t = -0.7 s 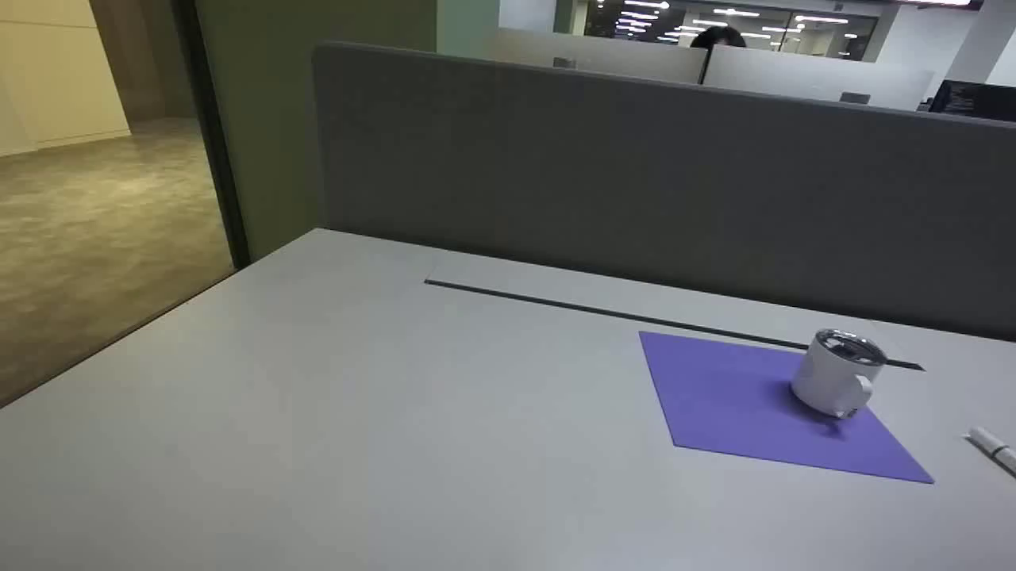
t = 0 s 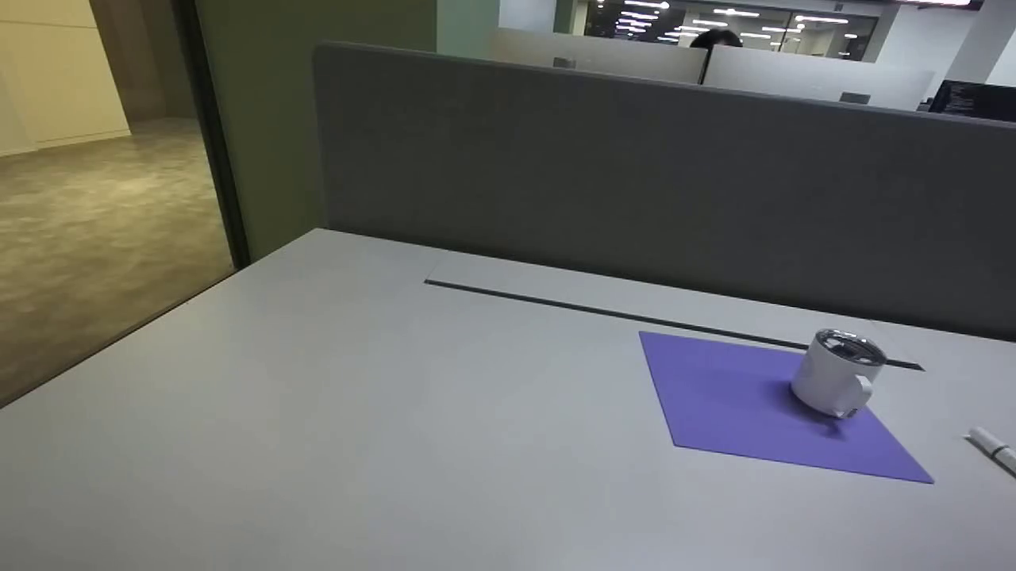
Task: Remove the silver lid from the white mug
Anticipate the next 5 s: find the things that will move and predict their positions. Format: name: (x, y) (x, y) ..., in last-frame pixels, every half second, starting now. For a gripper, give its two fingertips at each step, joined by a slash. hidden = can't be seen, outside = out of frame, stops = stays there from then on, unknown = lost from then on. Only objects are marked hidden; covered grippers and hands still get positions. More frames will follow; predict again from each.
black robot gripper: outside outside outside outside outside (961, 219)/(1005, 215) (901, 264)/(938, 257) (847, 303)/(857, 291) (837, 326)/(844, 313) (839, 341)/(846, 328) (843, 351)/(849, 338)

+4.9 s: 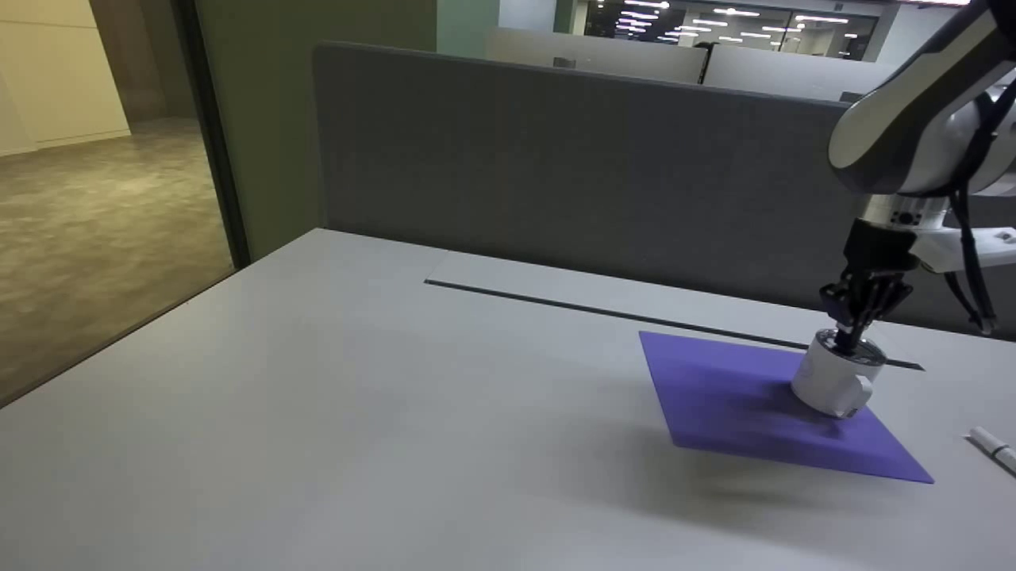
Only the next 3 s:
black robot gripper: (843, 351)/(849, 338) (843, 353)/(849, 340) (843, 356)/(849, 343) (849, 357)/(853, 344) (849, 336)/(852, 326) (866, 292)/(888, 289) (899, 241)/(951, 245)

